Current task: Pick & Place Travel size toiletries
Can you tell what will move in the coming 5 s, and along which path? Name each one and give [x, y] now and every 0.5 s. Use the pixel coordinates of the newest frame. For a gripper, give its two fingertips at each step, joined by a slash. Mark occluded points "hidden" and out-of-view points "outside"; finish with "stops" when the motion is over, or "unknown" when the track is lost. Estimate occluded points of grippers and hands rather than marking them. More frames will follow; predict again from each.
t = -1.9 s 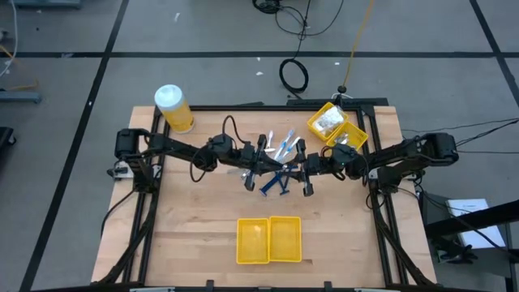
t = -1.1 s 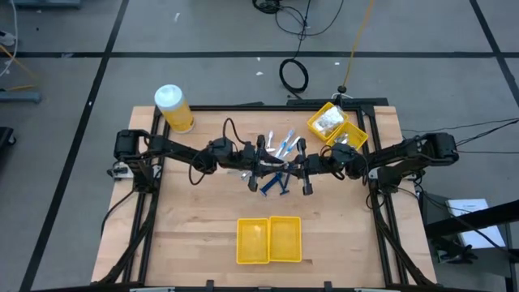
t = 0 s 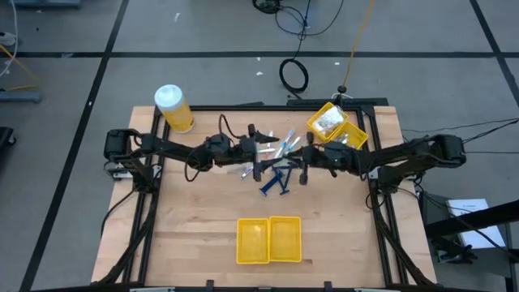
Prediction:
silver nail clipper: [285, 157] [308, 150] [330, 144] [341, 141] hidden hidden hidden hidden hidden hidden [342, 139]
silver nail clipper: [236, 170] [236, 170] [236, 170] [236, 170] [236, 170] hidden hidden hidden hidden hidden [289, 154]
robot's left gripper: [281, 140]/[283, 158] [276, 142]/[280, 158] [275, 142]/[279, 157] [275, 143]/[279, 157] [274, 144]/[278, 159] [256, 157]/[259, 170] [231, 160]/[235, 172] [229, 166]/[232, 177] [231, 175]/[232, 176] [261, 159]/[261, 159] [285, 159]/[285, 160]
robot's right gripper: [283, 155]/[283, 154] [332, 138]/[332, 138] [338, 146]/[338, 146] [337, 145]/[342, 143] [332, 134]/[339, 131] [325, 139]/[330, 134] [325, 139]/[330, 134] [325, 139]/[330, 134] [325, 139]/[330, 135] [315, 143]/[318, 136] [306, 154]/[307, 144]

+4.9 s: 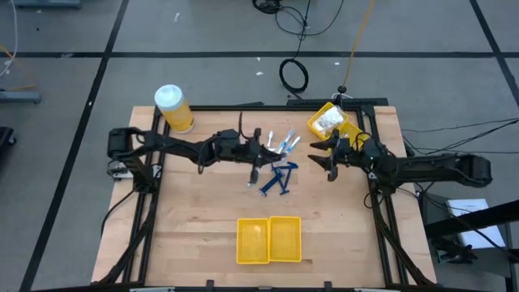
silver nail clipper: [287, 154] [295, 155] [299, 155] [303, 154] [306, 155] [306, 156] hidden hidden hidden [341, 142] [342, 141]
robot's left gripper: [282, 158]/[282, 159] [294, 159]/[293, 160] [295, 156]/[295, 156] [304, 157]/[304, 157] [304, 158]/[304, 159] [303, 160]/[303, 161] [300, 152]/[301, 159] [268, 141]/[272, 153] [241, 143]/[247, 152] [229, 146]/[237, 154] [233, 145]/[240, 152]
robot's right gripper: [308, 154]/[309, 144] [304, 158]/[304, 148] [305, 159]/[305, 148] [305, 160]/[305, 149] [299, 163]/[299, 153] [299, 159]/[299, 157] [298, 155]/[298, 154] [300, 147]/[300, 146] [324, 137]/[325, 137] [339, 134]/[340, 134] [346, 134]/[350, 132]

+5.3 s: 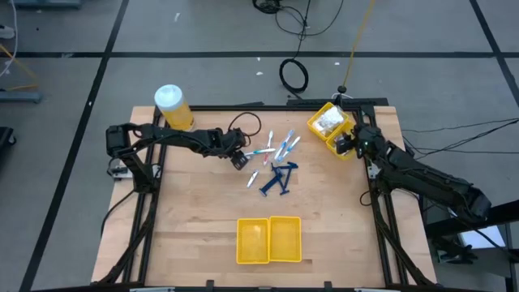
silver nail clipper: [243, 159] [243, 159] hidden hidden hidden hidden [284, 152] [292, 154] [299, 156] [302, 155] [300, 152]
robot's left gripper: [233, 146]/[241, 154] [232, 148]/[238, 157] [239, 159]/[243, 169] [242, 166]/[244, 173] [242, 169]/[243, 170] [260, 160]/[260, 161] [285, 150]/[285, 152] [300, 158]/[299, 160] [301, 158]/[301, 160] [300, 158]/[300, 160] [300, 152]/[300, 155]
robot's right gripper: [343, 132]/[350, 130] [329, 134]/[334, 130] [328, 134]/[334, 130] [328, 134]/[334, 131] [328, 135]/[334, 131] [323, 136]/[327, 131] [313, 149]/[314, 142] [307, 156]/[307, 145] [300, 160]/[300, 146] [298, 157]/[298, 151] [297, 154]/[297, 152]

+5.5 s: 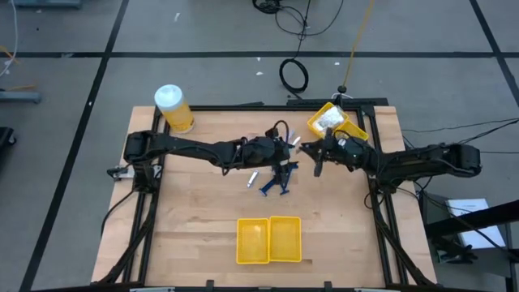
silver nail clipper: [299, 148] hidden [340, 142] [341, 141] [341, 140] [341, 140] [341, 140] hidden hidden [341, 140] [341, 140]
silver nail clipper: [253, 178] [253, 178] [253, 178] [253, 178] hidden hidden hidden hidden [298, 149] [302, 154] [302, 154]
robot's left gripper: [295, 146]/[298, 160] [267, 146]/[272, 157] [257, 150]/[262, 159] [258, 151]/[263, 160] [246, 165]/[252, 173] [248, 172]/[254, 180] [246, 175]/[248, 177] [267, 155]/[267, 156] [296, 153]/[296, 154] [300, 157]/[300, 158] [299, 158]/[299, 159]
robot's right gripper: [299, 146]/[300, 144] [325, 137]/[326, 136] [337, 136]/[339, 135] [337, 137]/[345, 133] [335, 135]/[343, 130] [335, 135]/[343, 130] [335, 135]/[343, 130] [317, 143]/[321, 137] [308, 151]/[310, 143] [302, 161]/[303, 146] [296, 159]/[296, 150]

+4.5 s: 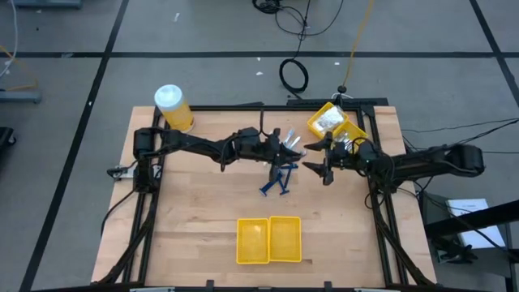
silver nail clipper: [302, 154] [302, 154] [302, 155] [298, 152] [309, 142] [340, 142] stops
robot's left gripper: [300, 157]/[300, 158] [299, 158]/[299, 159] [299, 162]/[299, 163] [298, 154]/[300, 165] [286, 143]/[291, 161] [277, 143]/[282, 158] [279, 142]/[284, 157] [262, 147]/[267, 160] [257, 142]/[261, 154] [256, 147]/[260, 158] [257, 155]/[258, 156]
robot's right gripper: [302, 161]/[303, 146] [296, 159]/[296, 150] [296, 158]/[296, 156] [296, 153]/[296, 151] [308, 142]/[309, 140] [341, 135]/[343, 134] [342, 137]/[348, 135] [336, 137]/[344, 133] stops

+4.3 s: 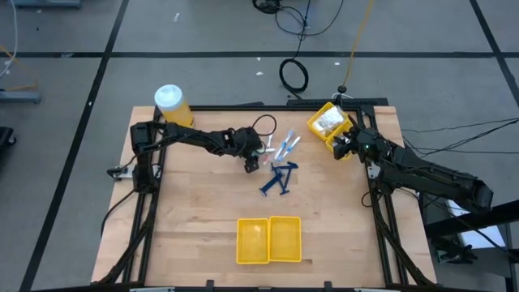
green and white toothbrush: [259, 152] [256, 156] [254, 160] [255, 183] [261, 217] [262, 240] [253, 249] [254, 246] [247, 239] stops
pink and white toothbrush: [268, 148] [265, 150] [261, 153] stops
robot's left gripper: [255, 146]/[259, 157] [256, 151]/[259, 157] [256, 157]/[256, 158] [263, 180]/[264, 181] [266, 219]/[266, 220] [270, 242]/[270, 243] [258, 246]/[258, 247] [254, 239]/[255, 242] [251, 232]/[257, 245] [235, 240]/[237, 251] [217, 233]/[217, 233]
robot's right gripper: [335, 137]/[342, 133] [335, 137]/[342, 133] [335, 137]/[342, 133] [335, 137]/[342, 133] [332, 136]/[339, 132] [328, 138]/[335, 134] [324, 140]/[330, 137] stops

